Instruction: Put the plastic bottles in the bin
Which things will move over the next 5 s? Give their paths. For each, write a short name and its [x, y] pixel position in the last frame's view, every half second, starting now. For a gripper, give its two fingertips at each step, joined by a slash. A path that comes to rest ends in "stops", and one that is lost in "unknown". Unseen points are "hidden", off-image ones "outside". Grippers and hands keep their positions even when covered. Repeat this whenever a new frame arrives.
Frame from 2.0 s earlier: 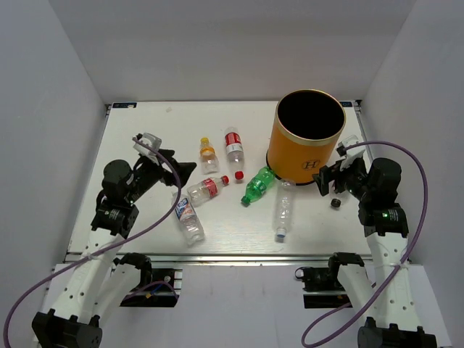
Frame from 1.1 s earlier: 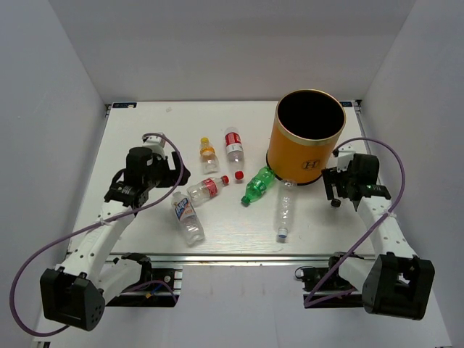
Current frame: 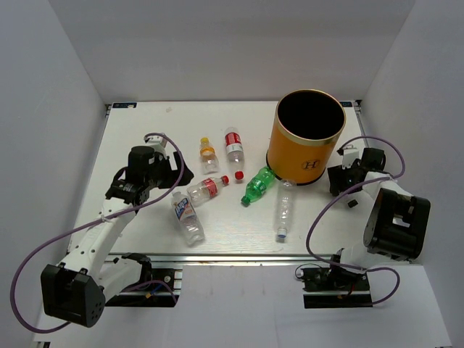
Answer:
clear bottle with black cap: [340, 190] [348, 193] [357, 147] [329, 111] [305, 118] hidden hidden hidden hidden hidden hidden
clear bottle with blue label: [188, 218] [188, 218] [188, 218] [188, 218] [188, 219] [190, 217] [207, 179] [270, 122] [299, 89] [305, 114] [299, 128]
robot's left gripper: [171, 177]/[193, 175] [168, 188]/[190, 184] [162, 196]/[185, 192] [168, 214]/[191, 209] [176, 218]/[199, 214] [179, 223]/[197, 222] [205, 172]/[223, 172] [285, 102]/[303, 109] [298, 84]/[316, 90] [295, 97]/[318, 105] [238, 122]/[263, 133]
robot's right gripper: [332, 190]/[351, 185] [340, 196]/[349, 192] [347, 150]/[357, 142] [316, 108]/[321, 101] [299, 113]/[312, 102] [314, 134]/[316, 130] [306, 192]/[317, 177] [307, 216]/[319, 199] [304, 216]/[316, 199] [302, 213]/[313, 200] [288, 211]/[301, 198]

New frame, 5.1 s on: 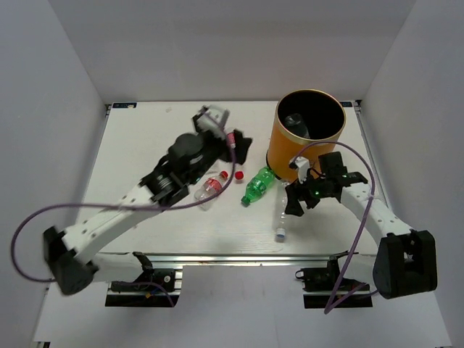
clear unlabelled bottle with white cap: [283, 209] [282, 206] [273, 199] [272, 158] [288, 102] [306, 113] [301, 119] [303, 120] [304, 121] [304, 119] [304, 116]
small red-label cola bottle: [210, 190] [211, 190] [213, 189] [213, 188] [213, 188] [214, 187] [230, 166] [273, 109] [304, 110] [305, 134] hidden
green bottle: [258, 186] [254, 185] [246, 186] stops
robot's left gripper: [224, 128]/[250, 138] [187, 156]/[214, 166] [202, 178]/[225, 189] [199, 183]/[221, 194] [193, 185]/[214, 195] [197, 187]/[217, 197] [208, 188]/[217, 193] [263, 102]/[275, 108] [299, 104]/[312, 111] [274, 97]/[298, 108] [181, 142]/[208, 152]
robot's right gripper: [285, 211]/[298, 199] [273, 212]/[290, 202] [272, 212]/[281, 204] [269, 174]/[277, 160] [284, 103]/[299, 94] [297, 102]/[322, 89] [310, 135]/[327, 123] [296, 195]/[307, 184] [287, 207]/[301, 190] [267, 202]/[279, 187] [241, 184]/[258, 175]

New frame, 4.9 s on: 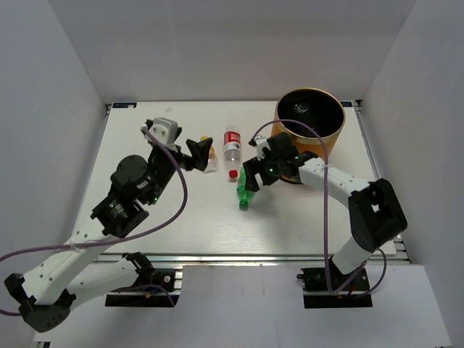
green bottle: [246, 186] [247, 186] [253, 186] [263, 144] [301, 114] hidden hidden hidden hidden hidden hidden
small orange-label bottle with yellow cap: [207, 155] [207, 155] [207, 155] hidden [207, 155] [207, 155] [206, 155] [214, 126] [254, 87] [300, 101] [307, 128]
robot's left gripper: [184, 128]/[212, 138] [180, 165]/[206, 173] [203, 164]/[226, 171] [196, 165]/[220, 169] [181, 159]/[204, 156] [187, 152]/[208, 147] [195, 158]/[212, 155] [195, 152]/[210, 150] [253, 73]/[268, 76] [297, 99]/[308, 104] [290, 93]/[309, 99]
robot's right gripper: [245, 188]/[261, 179] [238, 180]/[255, 173] [241, 182]/[254, 176] [249, 135]/[263, 124] [293, 90]/[313, 84] [299, 106]/[325, 98] [306, 126]/[334, 115] [310, 144]/[310, 144] [289, 191]/[289, 191] [290, 206]/[290, 206] [280, 211]/[286, 192]

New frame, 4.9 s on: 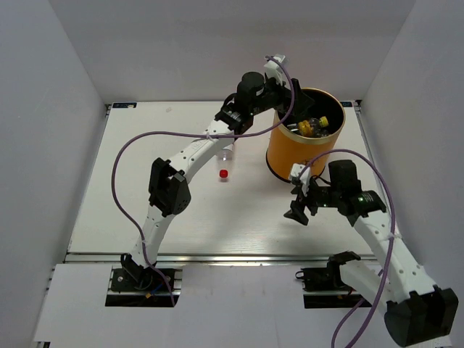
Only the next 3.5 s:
small orange-label bottle with yellow cap: [308, 127] [303, 133] stops
tall red-label bottle with red cap: [225, 151] [225, 151] [224, 150] [220, 142] [216, 145] [215, 140] [273, 85] [301, 84]
robot's left gripper: [295, 93]/[313, 100] [190, 107]/[219, 111] [148, 167]/[177, 169] [150, 170]/[178, 173] [151, 170]/[179, 173] [151, 171]/[179, 174] [152, 171]/[179, 174] [155, 172]/[182, 176]
robot's right gripper: [283, 214]/[290, 193] [245, 188]/[255, 172] [210, 151]/[228, 147] [215, 149]/[234, 147] [219, 152]/[223, 150] [223, 161]/[229, 156] [277, 103]/[287, 97] [310, 108]/[321, 103]

